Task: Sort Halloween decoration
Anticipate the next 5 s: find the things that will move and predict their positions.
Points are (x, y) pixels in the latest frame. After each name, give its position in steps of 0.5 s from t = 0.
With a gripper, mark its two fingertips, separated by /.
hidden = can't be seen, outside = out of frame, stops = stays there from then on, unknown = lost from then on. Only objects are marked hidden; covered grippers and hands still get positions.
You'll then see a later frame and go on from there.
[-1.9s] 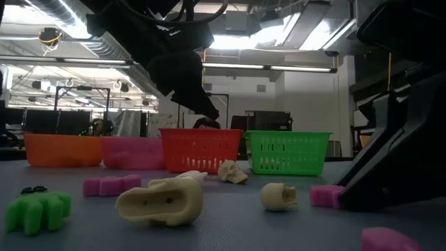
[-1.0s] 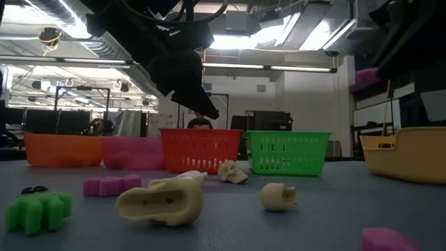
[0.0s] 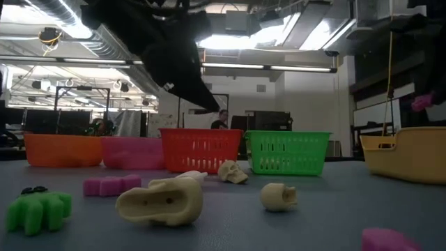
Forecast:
purple bat toy: (112, 186) (112, 186) (112, 186) (112, 186) (112, 186) (111, 187) (120, 164) (129, 142) (179, 108) (251, 68) (274, 39)
robot's left gripper: (216, 106)/(218, 108) (224, 65)/(223, 58) (176, 58)/(168, 35) (136, 131)/(120, 123) (127, 193)/(110, 202) (115, 202)/(103, 208) (111, 203)/(106, 206) (124, 158)/(120, 158) (181, 114)/(180, 112) (254, 70)/(254, 66) (273, 43)/(273, 39)
robot's right gripper: (438, 89)/(429, 87) outside/(433, 89) outside/(428, 88) outside/(428, 88) outside/(428, 88) outside/(428, 88) outside/(428, 88) outside/(423, 86) (385, 67)/(362, 51) (333, 38)/(314, 18) (293, 21)/(272, 2)

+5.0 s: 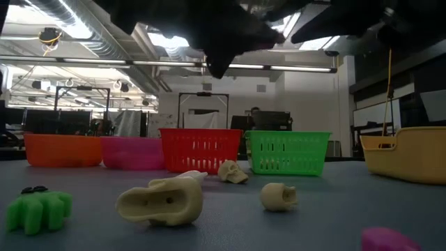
purple bat toy: (274, 39) (278, 29) (279, 26) (279, 28) (301, 52) (336, 89) (384, 116) (406, 123) hidden hidden hidden
robot's left gripper: (273, 43)/(273, 39) (281, 27)/(280, 23) (282, 23)/(282, 18) (282, 24)/(282, 19) (282, 36)/(283, 18) (280, 42)/(280, 23) (280, 42)/(280, 23) (279, 45)/(279, 26) (275, 46)/(274, 25) (243, 57)/(234, 33) (151, 52)/(101, 10)
robot's right gripper: (293, 21)/(272, 2) (293, 20)/(272, 1) (287, 15)/(277, 5) (285, 13)/(279, 8) (287, 17)/(282, 12) (334, 77)/(327, 74) (394, 105)/(386, 104) (419, 109)/(407, 108) (425, 109)/(401, 107) stops

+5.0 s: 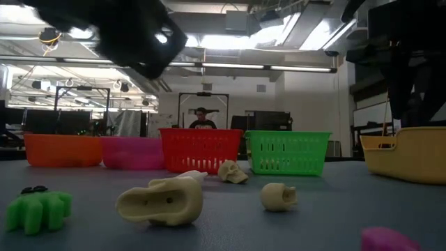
green spider toy: (39, 211) (39, 211) (40, 208) (43, 193) (46, 179) (49, 136) (83, 61) hidden hidden hidden hidden
robot's left gripper: (151, 52)/(101, 10) (98, 70)/(20, 36) (75, 200)/outside (71, 218)/outside (46, 226)/(13, 235) (62, 146)/(41, 144) (95, 57)/(87, 53) (92, 84)/(89, 83) (91, 106)/(89, 107) (94, 107)/(89, 108) (110, 103)/(106, 107)
robot's right gripper: (426, 109)/(400, 107) (425, 109)/(399, 107) (419, 107)/(393, 105) (409, 103)/(384, 102) (395, 93)/(370, 93) (394, 92)/(369, 93) stops

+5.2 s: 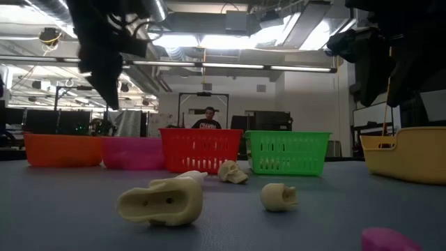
pink plastic basket: (136, 153) (136, 153) (136, 153) (136, 153) (136, 153) (136, 153) (136, 153) (136, 153) (134, 153) (128, 153) (127, 153)
robot's left gripper: (117, 105)/(116, 109) (142, 110)/(148, 111) (141, 124)/(146, 125) (138, 150)/(143, 151) (137, 157)/(142, 160) (138, 158)/(141, 159) (139, 158)/(140, 159) (153, 146)/(155, 146) (148, 140)/(149, 140) stops

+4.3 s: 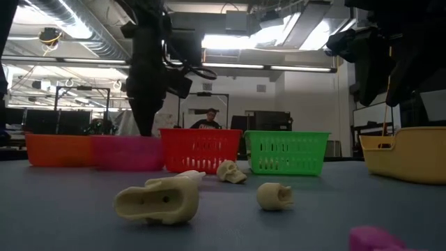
robot's left gripper: (147, 139)/(147, 139) (148, 139)/(148, 139) (151, 128)/(150, 128) (145, 122)/(143, 121) (150, 130)/(147, 131) (161, 130)/(159, 130) (180, 129)/(180, 129) (178, 133)/(181, 133) (171, 150)/(177, 151) (175, 151)/(176, 151) (174, 152)/(174, 152)

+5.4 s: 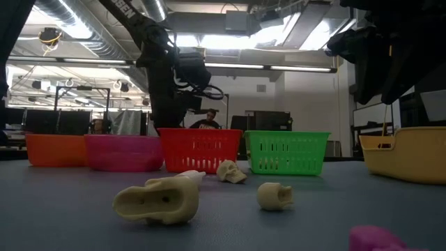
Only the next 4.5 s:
robot's left gripper: (172, 152)/(173, 153) (169, 152)/(174, 153) (161, 159)/(166, 160) (166, 160)/(171, 159) (168, 162)/(173, 162) (166, 165)/(171, 165) (167, 165)/(170, 165) (168, 165)/(169, 165) (168, 165)/(168, 165) (168, 160)/(168, 160)

